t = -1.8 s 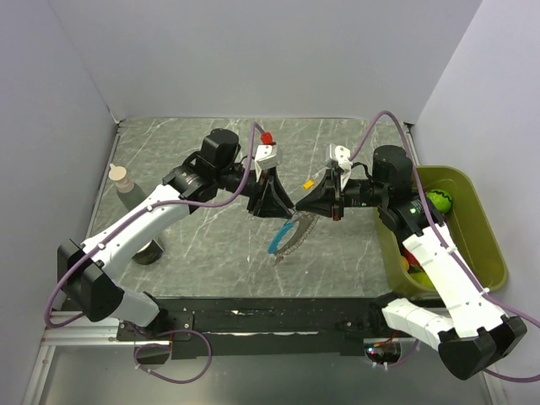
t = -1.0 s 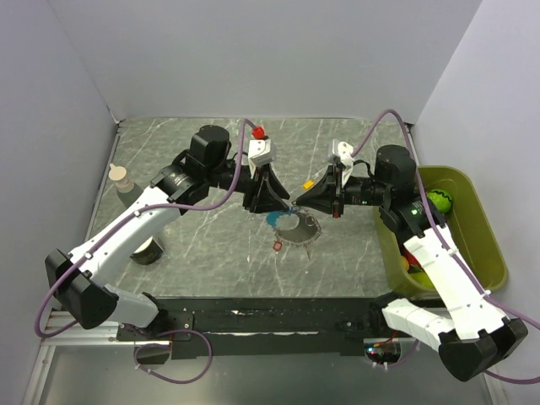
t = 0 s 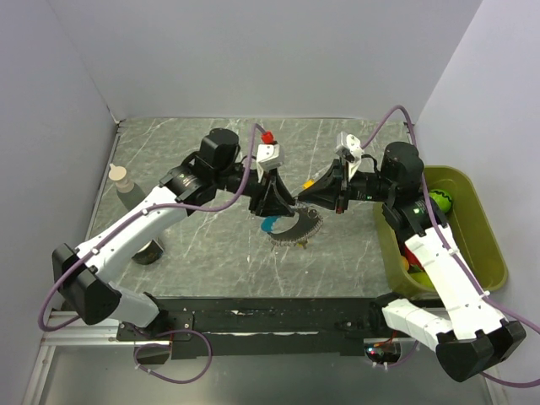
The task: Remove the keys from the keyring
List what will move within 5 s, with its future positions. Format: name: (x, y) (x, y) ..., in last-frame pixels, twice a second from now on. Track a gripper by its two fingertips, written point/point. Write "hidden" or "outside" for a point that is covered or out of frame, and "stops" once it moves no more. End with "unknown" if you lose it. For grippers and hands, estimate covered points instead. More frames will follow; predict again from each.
large metal keyring with blue handle: (292, 224) (293, 223) (294, 221) (295, 220) (297, 221) (298, 219) (299, 214) (300, 212) (300, 215) stops
key with red tag: (274, 246) (275, 247) (276, 248) (284, 239) (286, 246) hidden hidden (281, 229) (283, 238) (286, 243) (289, 237)
key with dull yellow tag: (302, 245) (304, 244) (306, 243) (310, 240) (313, 239) hidden hidden (309, 229) (308, 226) (309, 228) (313, 233)
robot's left gripper: (295, 204)/(294, 214) (297, 204)/(298, 208) (297, 206)/(297, 206) (297, 205)/(297, 205) (297, 204)/(297, 210) (295, 204)/(295, 216) (295, 200)/(296, 212) (296, 189)/(297, 201) (298, 191)/(300, 203) (304, 201)/(305, 212) (305, 196)/(306, 208)
robot's right gripper: (298, 195)/(298, 195) (298, 196)/(298, 196) (301, 194)/(301, 194) (306, 194)/(306, 194) (306, 195)/(306, 195) (308, 192)/(308, 192) (309, 188)/(309, 188) stops

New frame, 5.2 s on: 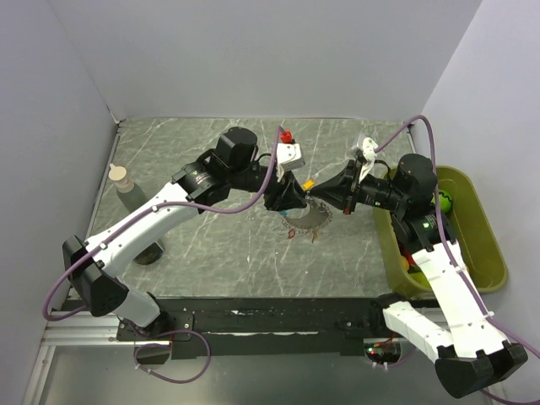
large metal keyring with blue handle: (305, 214) (305, 214) (305, 214) (304, 214) (303, 214) (301, 214) (294, 213) (292, 217) (294, 227) (298, 238) (300, 244)
key with blue tag: hidden hidden (306, 197) (306, 198) (306, 199) (305, 200) (300, 200) (298, 205) (300, 216) (303, 231) (308, 242)
key with red tag: (291, 234) (296, 234) (297, 234) (296, 233) (291, 233) (280, 234) (277, 232) (276, 239) (277, 244) (279, 248) (278, 261)
key with dull yellow tag: (315, 236) (319, 234) (319, 233) (319, 232) (316, 233) (313, 234) (305, 229) (302, 235) (303, 245) (306, 256) (309, 268)
robot's left gripper: (305, 196)/(307, 205) (306, 200)/(306, 202) (307, 202)/(307, 202) (306, 202)/(306, 202) (303, 203)/(303, 203) (302, 204)/(302, 204) (298, 205)/(298, 205) (298, 213)/(298, 213) (298, 216)/(298, 216) (301, 226)/(301, 226) (303, 235)/(303, 235)
robot's right gripper: (311, 189)/(311, 189) (310, 192)/(310, 192) (311, 192)/(311, 192) (316, 194)/(316, 194) (315, 196)/(315, 196) (314, 195)/(314, 195) (312, 191)/(312, 191) (304, 194)/(304, 194) (298, 197)/(298, 197) (295, 194)/(295, 194) (302, 188)/(302, 188)

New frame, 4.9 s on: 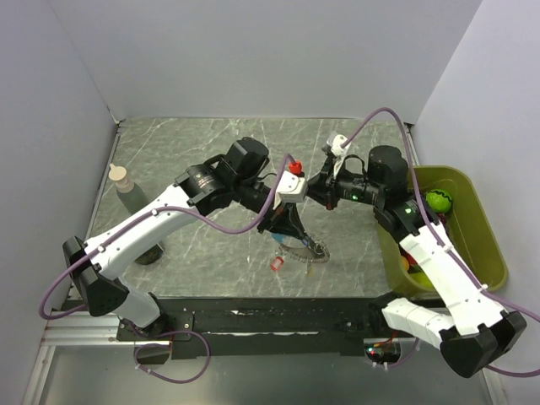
large metal keyring with blue handle: (300, 245) (298, 242) (295, 240) (295, 240) (293, 244) (287, 256) (286, 269) (289, 283) stops
key with blue tag: (310, 244) (302, 237) (295, 232) (296, 232) (295, 235) (293, 243) (301, 255) (316, 270) hidden hidden hidden
key with red tag: (277, 262) (282, 258) (286, 255) (284, 254) (285, 257) (277, 268) (266, 276) (251, 280) stops
key with dull yellow tag: (309, 268) (309, 266) (309, 264) (307, 263) (304, 266) (297, 276) hidden hidden hidden hidden hidden
robot's left gripper: (304, 236)/(304, 236) (296, 228)/(296, 228) (293, 227)/(293, 227) (293, 227)/(293, 227) (293, 227)/(293, 227) (294, 226)/(294, 227) (298, 218)/(296, 224) (284, 219)/(282, 239) (281, 229)/(279, 249) (269, 220)/(267, 241) (268, 222)/(266, 242)
robot's right gripper: (298, 188)/(298, 188) (310, 207)/(310, 205) (303, 224)/(303, 216) (304, 229)/(303, 219) (300, 225)/(300, 221) (300, 224)/(300, 224) (303, 222)/(303, 222) (314, 229)/(316, 220) (327, 270)/(325, 256) (318, 271)/(313, 257) (321, 277)/(314, 262)

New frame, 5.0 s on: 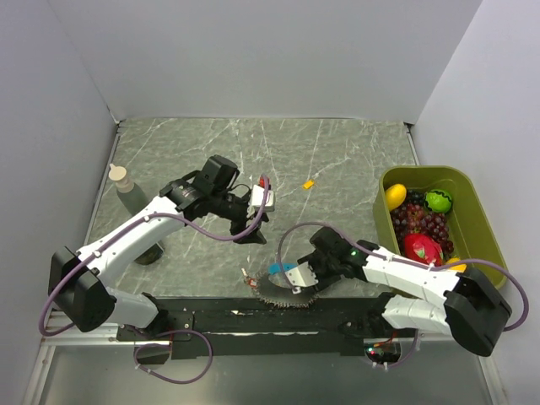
large metal keyring with blue handle: (287, 284) (284, 284) (282, 278) (285, 255) (281, 250) (284, 242) (286, 239) (284, 241) (285, 239) (286, 234) (288, 225)
key with blue tag: hidden hidden hidden hidden hidden (299, 238) (296, 233) (299, 231) (301, 230) (302, 227) (303, 221)
key with red tag: (250, 280) (249, 280) (251, 282) (261, 275) (256, 269) hidden hidden (268, 255) (273, 243) (278, 235) hidden
key with dull yellow tag: hidden hidden hidden (299, 277) (283, 280) (285, 266) hidden (289, 269) (290, 263) (288, 258) (284, 251)
robot's left gripper: (268, 222)/(266, 242) (268, 223)/(266, 243) (269, 224)/(267, 244) (276, 218)/(271, 239) (283, 232)/(282, 237) (290, 236)/(289, 242) (292, 230)/(289, 241) (291, 224)/(290, 230) (291, 227)/(291, 228) (295, 220)/(295, 220) (293, 203)/(295, 211)
robot's right gripper: (321, 277)/(314, 262) (312, 275)/(310, 270) (313, 272)/(313, 272) (299, 240)/(299, 240) (293, 238)/(293, 238) (291, 234)/(291, 234) (293, 233)/(293, 233) (294, 231)/(294, 231) (294, 231)/(294, 231) (297, 226)/(297, 226) (294, 217)/(294, 217)

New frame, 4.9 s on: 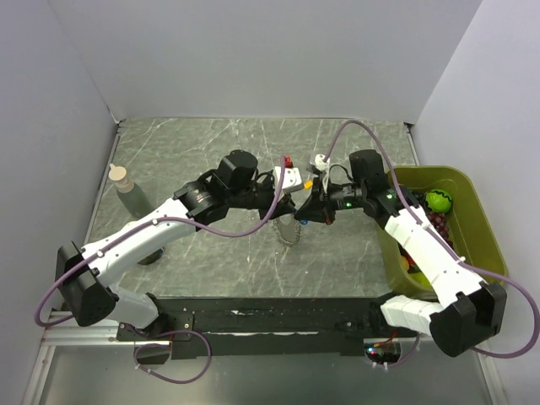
key with red tag: hidden (272, 238) (274, 237) hidden hidden (273, 246) (273, 244) (274, 240) (275, 238) (278, 244) (281, 248)
key with dull yellow tag: (285, 250) (281, 256) (286, 255) (290, 254) (292, 257) (293, 260) (294, 258) (294, 255) (287, 256) (282, 259) (280, 261)
robot's left gripper: (294, 206)/(295, 210) (293, 201)/(296, 214) (294, 210)/(295, 221) (293, 205)/(295, 220) (293, 210)/(294, 225) (295, 220)/(295, 223) stops
robot's right gripper: (295, 216)/(295, 216) (296, 218)/(296, 218) (297, 219)/(297, 219) (297, 221)/(297, 221) (297, 224)/(297, 224) (297, 225)/(297, 225) (298, 224)/(298, 224) (298, 222)/(298, 222) (300, 224)/(300, 220) (302, 220)/(302, 220) (308, 216)/(308, 216)

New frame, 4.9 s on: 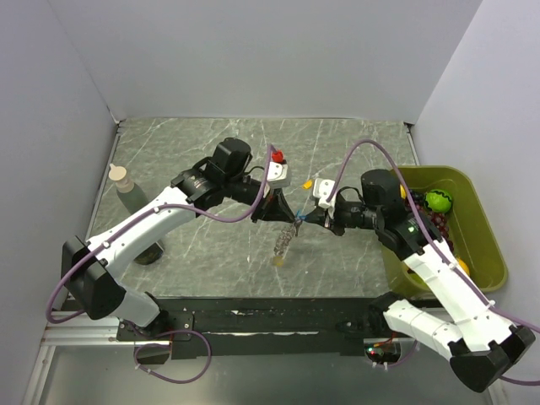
large metal keyring with blue handle: (288, 231) (292, 230) (297, 229) (293, 228) (294, 224) (295, 223) (295, 224) (295, 226) (292, 226) (281, 236) (290, 231)
key with blue tag: (302, 218) (305, 216) (307, 214) (306, 216) (309, 214) (306, 212) (304, 213) (300, 212) (294, 215) (289, 218) hidden
key with red tag: (279, 249) (284, 245) (291, 242) (293, 242) (284, 234) (284, 235) (288, 238) (289, 242) (301, 242) (263, 256) (273, 251)
key with dull yellow tag: (278, 262) (289, 259) (298, 258) (286, 256) (285, 253) (293, 253) (297, 254) (292, 255) (286, 253) (273, 274) (286, 263)
robot's left gripper: (294, 220)/(294, 220) (296, 215)/(296, 215) (296, 213)/(296, 213) (294, 214)/(294, 214) (295, 210)/(295, 210) (293, 210)/(293, 210) (293, 209)/(293, 209) (294, 210)/(294, 210) (292, 211)/(292, 211) (291, 206)/(292, 210) (291, 206)/(292, 210)
robot's right gripper: (306, 217)/(306, 217) (313, 213)/(313, 213) (312, 214)/(312, 214) (310, 216)/(310, 216) (315, 215)/(315, 215) (308, 214)/(308, 214) (307, 216)/(307, 216) (304, 214)/(304, 214) (297, 219)/(297, 219) (291, 219)/(291, 219) (303, 213)/(303, 213)

